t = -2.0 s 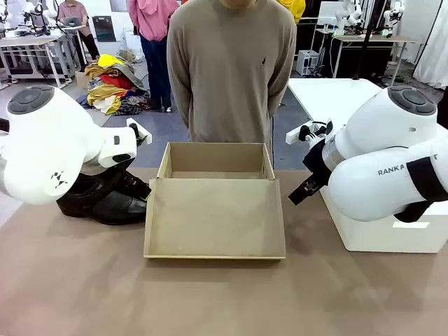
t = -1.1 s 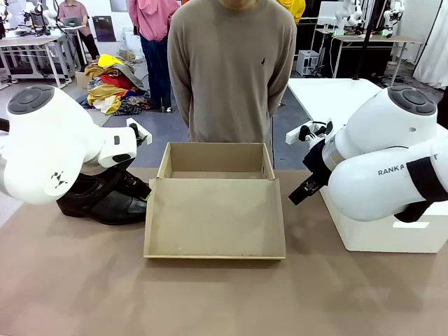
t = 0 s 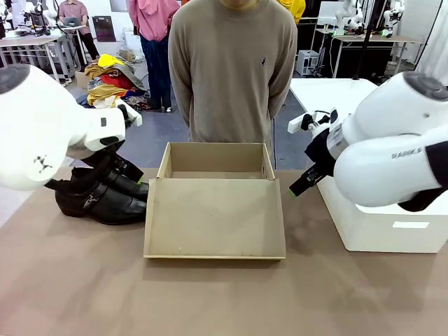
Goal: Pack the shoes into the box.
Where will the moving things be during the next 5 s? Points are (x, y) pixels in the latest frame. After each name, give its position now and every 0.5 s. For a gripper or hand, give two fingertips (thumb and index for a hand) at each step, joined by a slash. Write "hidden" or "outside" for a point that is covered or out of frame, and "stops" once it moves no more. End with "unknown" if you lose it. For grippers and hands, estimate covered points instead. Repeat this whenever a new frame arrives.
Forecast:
white tissue paper: (384, 198) (384, 198) (384, 198) (384, 198) (384, 198) (368, 152) (342, 102) (302, 95) (237, 140) (227, 168) (232, 189)
hand on the left: outside outside outside outside outside (218, 146)/(211, 154) (301, 99)/(294, 138) (283, 128)/(286, 137) (201, 158)/(195, 162) (186, 172)/(176, 183) (182, 170)/(173, 186)
hand on the right: outside outside outside (305, 132)/(310, 139) (346, 182)/(361, 197) (365, 118)/(375, 125) (312, 49)/(320, 55) (265, 49)/(269, 56) (213, 106)/(216, 115) (223, 115)/(224, 121) (242, 145)/(243, 153)
robot's left gripper: (138, 175)/(114, 160) (125, 159)/(109, 141) (105, 153)/(97, 134) (95, 155)/(91, 137) (96, 154)/(91, 137) (95, 155)/(90, 137) (95, 156)/(91, 138) (95, 156)/(90, 138) stops
robot's right gripper: (311, 172)/(290, 190) (326, 146)/(311, 166) (335, 141)/(328, 160) (337, 143)/(333, 161) stops

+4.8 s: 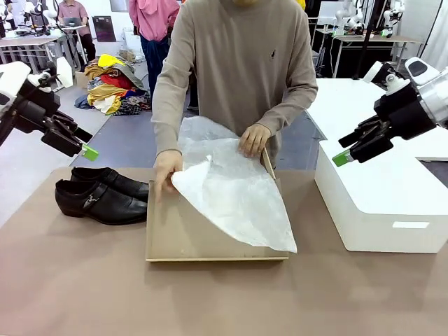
white tissue paper: (232, 186) (231, 195) (229, 196) (223, 193) (220, 196) (221, 199) stops
hand on the left: (181, 175)/(172, 192) (183, 164)/(174, 177) (187, 166)/(180, 175) (201, 155)/(195, 165) (205, 143)/(201, 153) (193, 168)/(186, 182) (192, 204)/(182, 222) (192, 222)/(182, 241) (205, 193)/(196, 206) (212, 160)/(207, 167) (211, 142)/(206, 149)
hand on the right: (240, 144)/(241, 152) (245, 146)/(246, 155) (245, 153)/(246, 163) (235, 152)/(237, 160) (232, 146)/(234, 154) (232, 158)/(234, 172) (223, 179)/(232, 204) (227, 202)/(241, 233) (225, 188)/(234, 203) (236, 160)/(241, 166) (261, 145)/(268, 150)
robot's left gripper: (95, 156)/(90, 138) (78, 151)/(78, 131) (68, 147)/(78, 128) (73, 150)/(84, 132) (75, 150)/(86, 133) (76, 150)/(87, 133) (87, 153)/(96, 137) (92, 162)/(99, 147) (91, 167)/(99, 152) (92, 167)/(100, 152) (95, 172)/(103, 157)

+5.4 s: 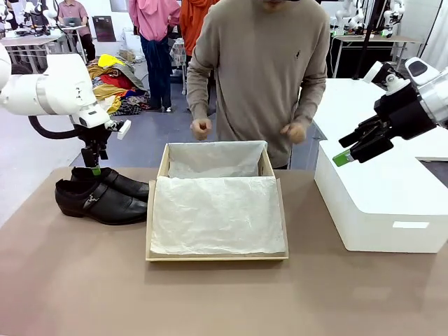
black leather shoe: (112, 186) (112, 186) (112, 186) (112, 185) (111, 182) (103, 172) (92, 152) (99, 135) (108, 126) (113, 126) (122, 124)
hand on the left: (209, 128)/(205, 134) (214, 136)/(211, 141) (216, 140)/(214, 146) outside outside outside outside outside outside outside outside
hand on the right: (281, 132)/(290, 138) (288, 138)/(291, 144) (292, 141)/(292, 148) outside outside outside outside outside outside outside outside
robot's left gripper: (98, 174)/(106, 159) (97, 179)/(107, 165) (99, 180)/(107, 170) (101, 178)/(104, 174) (101, 176)/(101, 176) (92, 165)/(93, 164) (73, 141)/(74, 140) (78, 125)/(78, 125) (96, 117)/(97, 116) (98, 119)/(98, 118) (104, 118)/(104, 117)

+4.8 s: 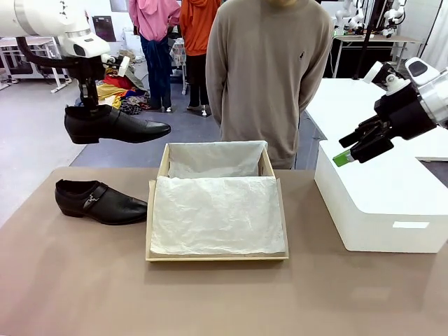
black leather shoe: (113, 126) (138, 122) (169, 125) (190, 133) (195, 137) (200, 141) (207, 146) (213, 155) (212, 162) (211, 169) (211, 176)
robot's left gripper: (98, 119)/(98, 118) (127, 112)/(127, 112) (158, 119)/(158, 118) (173, 126)/(173, 125) (173, 126)/(173, 126) (177, 129)/(177, 129) (194, 140)/(194, 139) (197, 147)/(197, 146) (196, 153)/(196, 152) (196, 161)/(196, 160) (196, 167)/(196, 166)

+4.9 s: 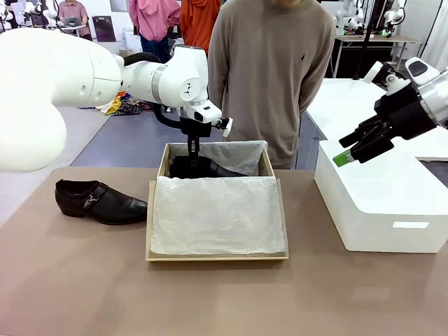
hand on the left: outside outside outside outside outside outside outside outside (190, 126)/(185, 129) (193, 159)/(188, 168) (197, 163)/(191, 179)
hand on the right: outside outside outside outside outside outside outside outside (254, 123)/(259, 129) (232, 162)/(237, 169) (228, 166)/(230, 179)
robot's left gripper: (196, 166)/(196, 166) (196, 168)/(196, 163) (185, 150)/(187, 138) (158, 126)/(162, 113) (157, 127)/(161, 113) (157, 127)/(161, 113) (155, 125)/(159, 112) (123, 113)/(131, 97) (86, 120)/(99, 102) (85, 126)/(98, 108) (85, 124)/(98, 106)

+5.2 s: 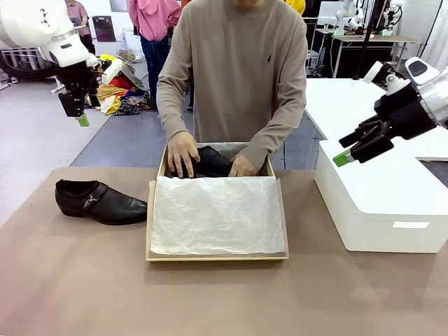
hand on the left: (199, 160)/(192, 177) (199, 153)/(199, 169) (197, 158)/(201, 175) (203, 159)/(197, 175) (175, 128)/(160, 134) (186, 142)/(173, 152) (198, 157)/(187, 170) (204, 157)/(194, 172) (206, 147)/(197, 161) (211, 139)/(203, 151) (221, 137)/(216, 142)
hand on the right: (230, 161)/(230, 177) (232, 157)/(228, 169) (230, 158)/(227, 171) (225, 154)/(227, 174) (257, 121)/(272, 129) (245, 135)/(255, 148) (232, 149)/(237, 167) (232, 149)/(233, 166) (239, 138)/(238, 153) (254, 134)/(253, 145) (292, 150)/(297, 155)
robot's left gripper: (85, 124)/(98, 106) (84, 125)/(97, 107) (61, 143)/(74, 123) (67, 170)/(80, 149) (65, 175)/(79, 155) (67, 176)/(80, 156) (74, 181)/(86, 163) (75, 186)/(87, 169) (77, 192)/(89, 176) (79, 196)/(92, 180) (83, 197)/(91, 187)

